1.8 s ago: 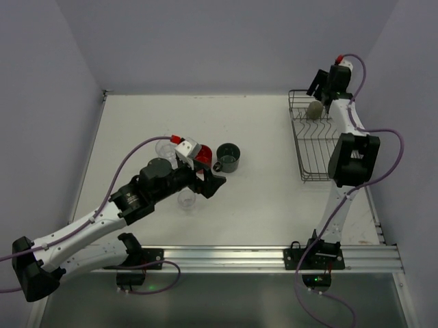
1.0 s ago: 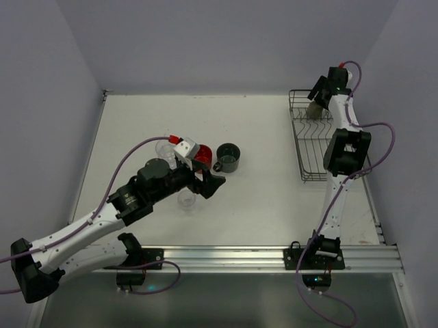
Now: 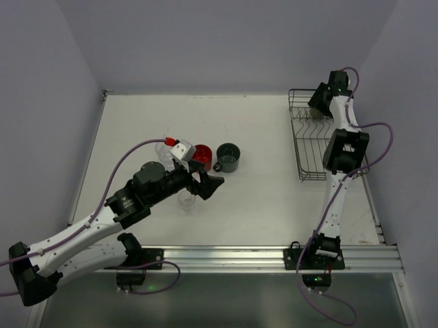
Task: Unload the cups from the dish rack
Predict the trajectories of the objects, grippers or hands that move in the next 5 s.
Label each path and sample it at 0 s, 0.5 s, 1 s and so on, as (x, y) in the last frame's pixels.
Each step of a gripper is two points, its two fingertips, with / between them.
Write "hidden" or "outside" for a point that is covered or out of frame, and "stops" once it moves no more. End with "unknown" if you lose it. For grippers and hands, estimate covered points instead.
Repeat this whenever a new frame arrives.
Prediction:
small olive mug: (317, 110) (317, 110) (318, 107) hidden (268, 124) (254, 151) (247, 157) (242, 172) hidden hidden hidden
robot's left gripper: (205, 164)/(223, 179) (205, 164)/(223, 179) (206, 164)/(224, 178) (212, 163)/(230, 177) (229, 160)/(244, 171) (241, 162)/(252, 172) (251, 166)/(251, 167) (235, 187)/(236, 187) (225, 207)/(226, 208) (223, 205)/(226, 208) (219, 194)/(229, 204)
robot's right gripper: (311, 107)/(325, 114) (311, 108)/(324, 114) (312, 105)/(326, 111) (313, 94)/(327, 100) (261, 127)/(267, 131) (250, 156)/(250, 159) (246, 159)/(243, 163) (251, 163)/(253, 166) (274, 159)/(292, 165) (287, 160)/(307, 168) (292, 154)/(310, 161)

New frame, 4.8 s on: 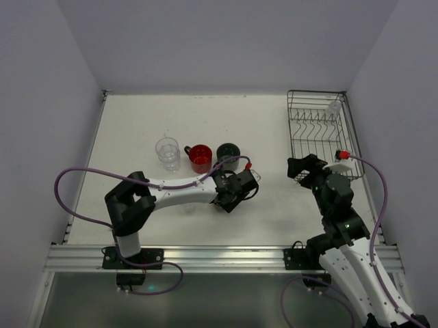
small clear glass: (333, 109) hidden hidden (333, 109) (333, 109) (333, 109) (333, 109) hidden hidden (279, 123) (266, 149)
robot's left gripper: (221, 199)/(228, 206) (216, 160)/(238, 175) (192, 169)/(214, 186) (193, 170)/(214, 188) (193, 170)/(214, 188) (188, 168)/(209, 186) (189, 168)/(210, 185) (191, 169)/(212, 186) (197, 168)/(218, 185) (226, 158)/(245, 174) (247, 153)/(259, 162)
robot's right gripper: (290, 158)/(309, 166) (308, 135)/(321, 144) (329, 98)/(339, 106) (332, 97)/(344, 103) (329, 101)/(345, 108) (332, 104)/(347, 111) (329, 107)/(339, 110) (320, 102)/(330, 105) (319, 92)/(330, 95) (281, 119)/(288, 121) (271, 160)/(272, 158)

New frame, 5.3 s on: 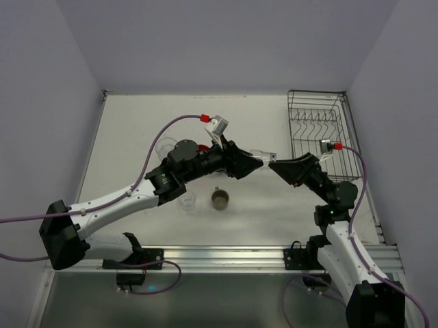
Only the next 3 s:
small clear glass: (262, 159) (250, 157) hidden (187, 196) stops
robot's left gripper: (253, 155)/(262, 162) (255, 158)/(256, 159) (197, 175)/(198, 176) (191, 192)/(192, 193) (194, 195)/(195, 196) (190, 195)/(199, 198) (184, 162)/(210, 170)
robot's right gripper: (270, 163)/(269, 161) (262, 169)/(260, 166) (262, 175)/(269, 172) (260, 178)/(268, 176) (259, 179)/(268, 176) (260, 181)/(269, 177) (269, 169)/(281, 162)

